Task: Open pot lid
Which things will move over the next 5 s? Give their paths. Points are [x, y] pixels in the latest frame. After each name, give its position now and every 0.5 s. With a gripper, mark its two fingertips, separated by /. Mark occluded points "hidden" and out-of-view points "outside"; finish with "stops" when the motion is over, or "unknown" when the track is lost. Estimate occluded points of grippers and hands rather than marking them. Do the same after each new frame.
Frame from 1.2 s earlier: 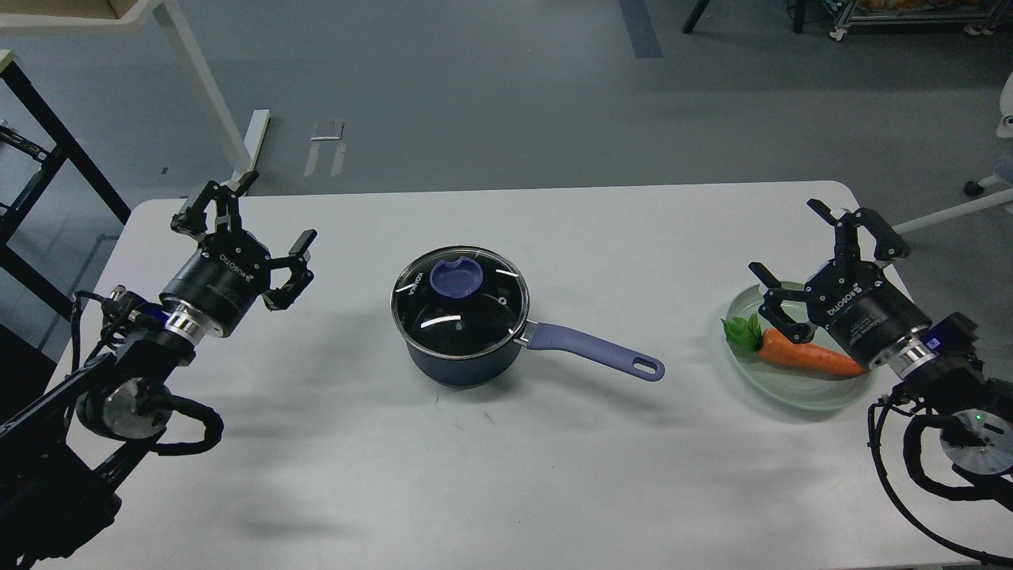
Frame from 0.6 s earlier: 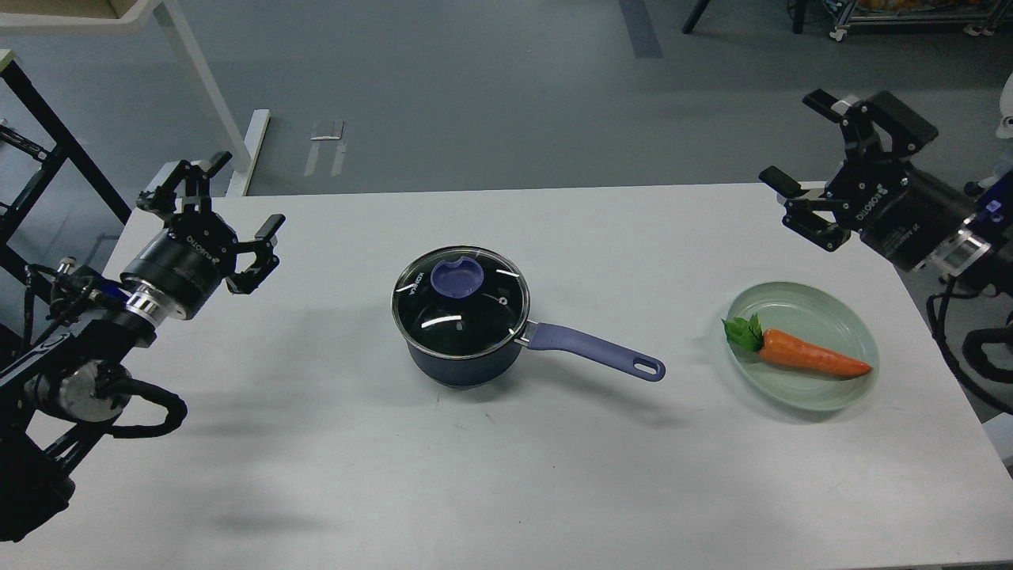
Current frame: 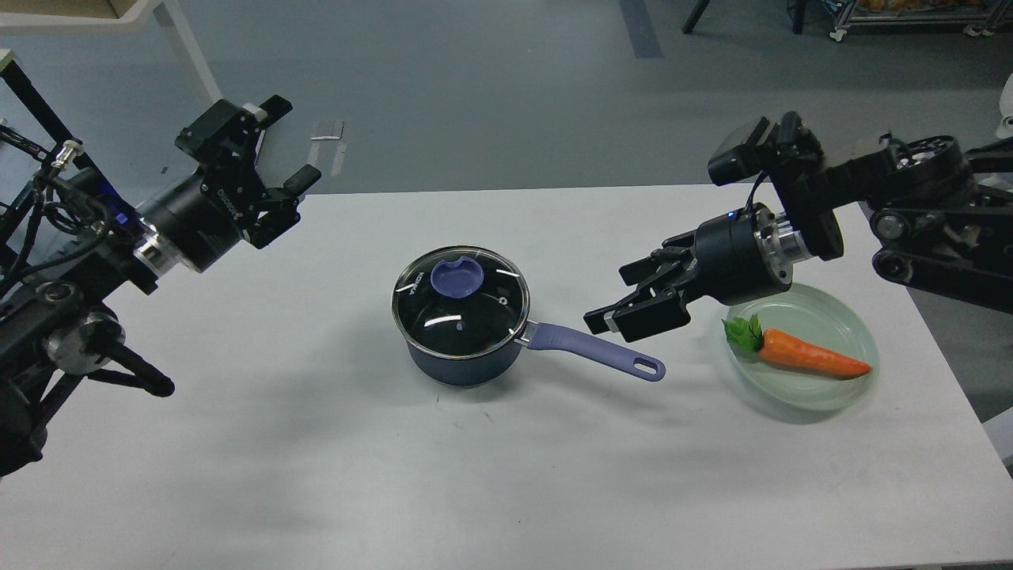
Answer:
glass lid with purple knob: [461, 299] [461, 299] [461, 299] [461, 299] [464, 297] [473, 295] [473, 295] [475, 293] [477, 291] [481, 282] [459, 261]
robot's left gripper: [271, 103]/[301, 165] [316, 105]/[336, 164] [331, 92]/[352, 153] [370, 98]/[371, 149] [461, 211]/[424, 191] [454, 289]/[418, 243] [467, 288]/[431, 243] [473, 289]/[439, 247] [486, 287]/[458, 251] [484, 271]/[471, 254] [490, 249]/[477, 232]
robot's right gripper: [593, 305]/[627, 267] [590, 355]/[613, 316] [595, 370]/[614, 337] [596, 368]/[607, 349] [597, 368]/[606, 352] [607, 371]/[616, 355] stops

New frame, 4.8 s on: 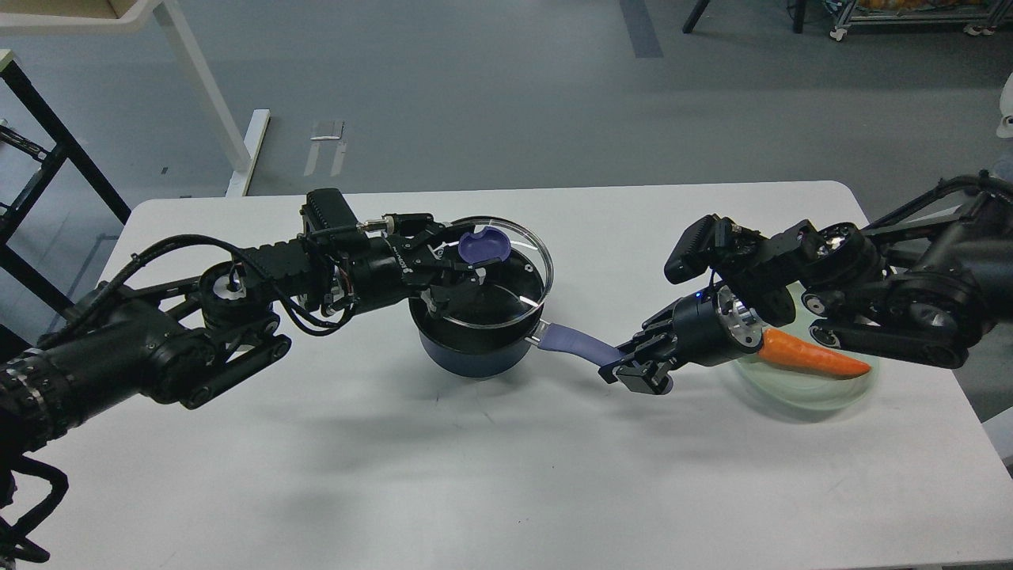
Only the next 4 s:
glass lid with purple knob: [483, 271] [411, 241] [301, 325] [258, 359] [271, 361] stops
robot's left gripper: [492, 257]/[479, 240] [424, 218]/[410, 201] [307, 301]/[292, 285] [261, 352]/[238, 330] [269, 353]/[227, 317] [240, 219]/[198, 229] [205, 104]/[207, 161] [223, 130]/[256, 193] [234, 144]/[284, 200]
robot's right gripper: [607, 373]/[616, 356] [609, 370]/[619, 354] [608, 371]/[618, 354] [608, 371]/[619, 354] [608, 372]/[619, 354] [605, 375]/[624, 343] [625, 287]/[662, 254] [801, 36]/[785, 109] [806, 112]/[756, 174]

